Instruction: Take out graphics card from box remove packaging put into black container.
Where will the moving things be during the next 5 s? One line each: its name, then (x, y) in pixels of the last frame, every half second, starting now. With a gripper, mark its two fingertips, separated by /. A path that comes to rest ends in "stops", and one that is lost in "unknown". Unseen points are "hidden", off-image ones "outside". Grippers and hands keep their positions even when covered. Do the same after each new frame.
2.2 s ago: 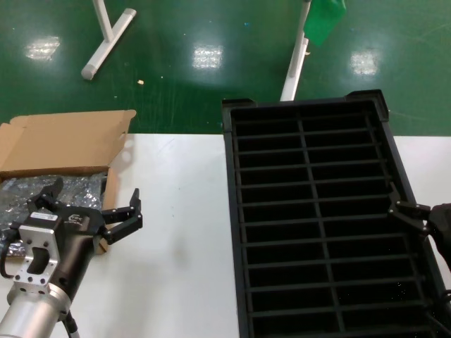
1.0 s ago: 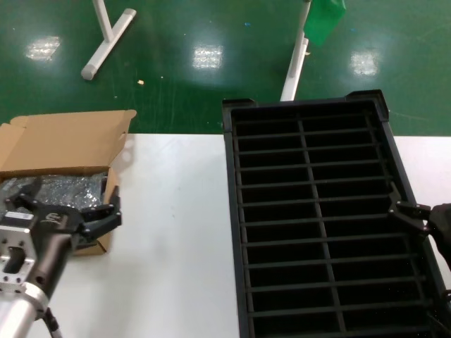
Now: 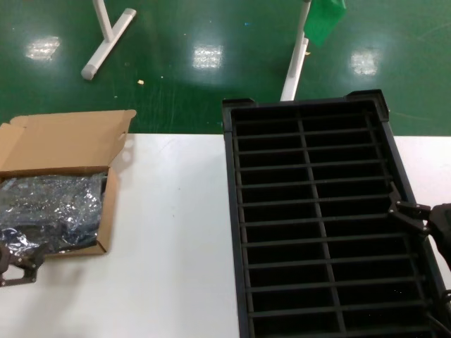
translucent anti-static bag: (48, 203) (48, 203) (48, 203) (48, 203) (48, 203) (48, 203) (48, 201) (45, 191) (58, 165) (89, 143) (143, 151)
graphics card: (44, 200) (44, 200) (44, 200) (44, 200) (44, 200) (44, 200) (44, 199) (40, 190) (49, 166) (76, 146) (129, 153)
robot's left gripper: outside/(45, 244) outside/(28, 249) (4, 185)/(38, 239) (10, 182)/(42, 232) (19, 187)/(41, 222) (27, 197)/(37, 214) (31, 208)/(34, 213) (28, 190)/(30, 194) (31, 141)/(34, 145) (59, 122)/(61, 127) (118, 124)/(119, 129)

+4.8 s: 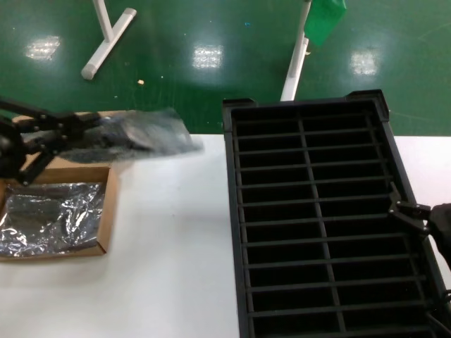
translucent anti-static bag: (118, 137) (180, 170) (194, 206) (199, 226) (208, 267) (206, 261) (218, 258) (230, 255) (236, 259) (240, 268) (245, 270)
graphics card: (104, 140) (166, 171) (180, 204) (185, 223) (194, 262) (190, 256) (200, 254) (210, 251) (216, 254) (218, 261) (216, 256)
robot's left gripper: (92, 117)/(93, 123) (149, 149)/(150, 154) (170, 181)/(170, 187) (173, 201)/(173, 206) (185, 238)/(185, 243) (181, 239)/(181, 244) (194, 242)/(194, 247) (210, 227)/(210, 233) (213, 236)/(213, 241) (214, 238)/(214, 244) (218, 244)/(218, 249)
robot's right gripper: (396, 188)/outside (401, 197)/outside (350, 265)/(399, 219) (301, 307)/(323, 259) (282, 289)/(290, 272) (284, 276)/(287, 269) (282, 259)/(285, 255) (280, 260)/(282, 256) (278, 267)/(281, 263) (276, 288)/(280, 279) (266, 292)/(278, 269)

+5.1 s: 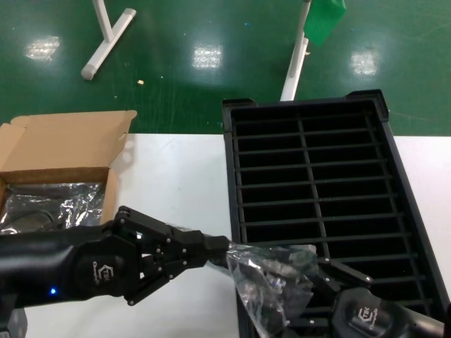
translucent anti-static bag: (247, 270) (245, 270) (231, 270) (228, 275) (226, 278) (230, 272) (225, 281) (202, 280) (177, 273) (156, 269) (144, 266)
graphics card: (216, 256) (213, 258) (202, 264) (200, 275) (199, 282) (204, 279) (212, 284) (207, 281) (225, 268) (251, 258) (292, 252)
robot's left gripper: (219, 244)/(219, 250) (215, 250)/(216, 256) (201, 255)/(202, 261) (209, 269)/(209, 275) (219, 243)/(219, 249) (229, 237)/(229, 243) (209, 272)/(209, 278) (185, 267)/(185, 273) (161, 261)/(161, 266) (137, 250)/(138, 256) (126, 246)/(127, 251)
robot's right gripper: (265, 294)/(279, 266) (263, 303)/(292, 246) (261, 294)/(288, 243) (255, 277)/(271, 248) (258, 276)/(265, 262) (265, 275)/(270, 267) (269, 275)/(273, 267) (263, 272)/(267, 264) (278, 261)/(283, 253) (300, 245)/(304, 236) (331, 240)/(335, 230)

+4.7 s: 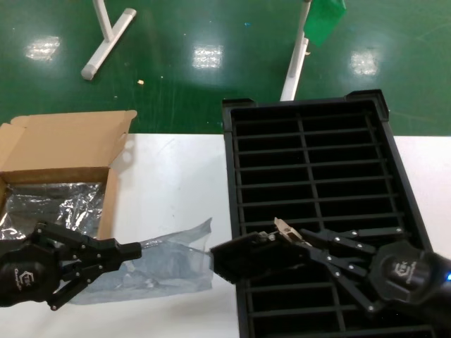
translucent anti-static bag: (148, 268) (141, 265) (144, 264) (144, 261) (142, 259) (141, 257) (140, 254) stops
graphics card: (262, 254) (311, 250) (350, 242) (368, 244) (373, 239) (375, 240) (375, 242) (375, 241) (372, 243) (377, 241) (382, 242)
robot's left gripper: (131, 248)/(132, 254) (125, 246)/(125, 251) (128, 245)/(128, 250) (127, 242)/(128, 247) (127, 240)/(128, 245) (123, 236)/(124, 241) (125, 232)/(126, 237) (126, 230)/(127, 235) (122, 231)/(123, 236) (123, 231)/(124, 236) (126, 231)/(127, 236)
robot's right gripper: (308, 244)/(312, 235) (349, 236)/(352, 226) (382, 230)/(384, 219) (411, 241)/(411, 231) (414, 229)/(415, 218) (411, 227)/(412, 217) (415, 234)/(415, 224) (417, 230)/(417, 220) (409, 236)/(408, 226) (423, 229)/(422, 219) (432, 223)/(431, 213)

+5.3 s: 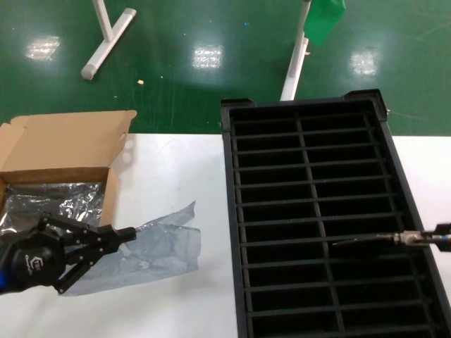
translucent anti-static bag: (137, 254) (135, 256) (134, 257) (136, 255) (137, 253) (122, 261) (116, 278) (120, 290) stops
graphics card: (384, 247) (381, 244) (372, 242) stops
robot's left gripper: (127, 232)/(127, 237) (124, 235)/(125, 239) (124, 234)/(125, 239) (127, 234)/(128, 239) (124, 230)/(125, 235) (123, 227)/(124, 235) (145, 226)/(151, 255) (179, 226)/(192, 276) (184, 214)/(214, 275) (162, 199)/(212, 246) (107, 186)/(172, 209)
robot's right gripper: (435, 238)/(433, 228) (431, 237)/(430, 231) (424, 224)/(423, 216) (429, 221)/(429, 198) (427, 223)/(433, 168) (433, 236)/(441, 159) (415, 229)/(434, 143) (384, 203)/(423, 127) (371, 183)/(428, 122) (375, 175)/(444, 134) (389, 182)/outside

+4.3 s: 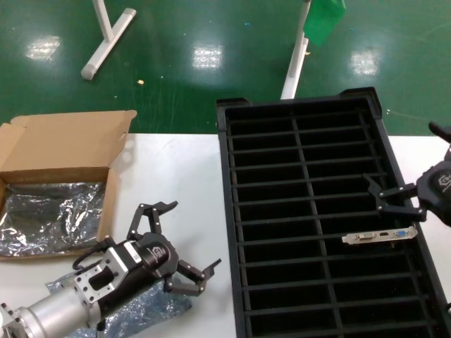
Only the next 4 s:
robot's left gripper: (175, 206)/(217, 259) (133, 190)/(193, 223) (80, 184)/(150, 197) (77, 184)/(148, 196) (72, 184)/(143, 195) (67, 184)/(139, 193) (61, 184)/(134, 191) (57, 184)/(130, 190) (57, 184)/(130, 190)
robot's right gripper: (372, 177)/(437, 127) (383, 177)/outside (395, 188)/outside (395, 189)/outside (396, 190)/outside (397, 192)/outside (398, 193)/outside stops

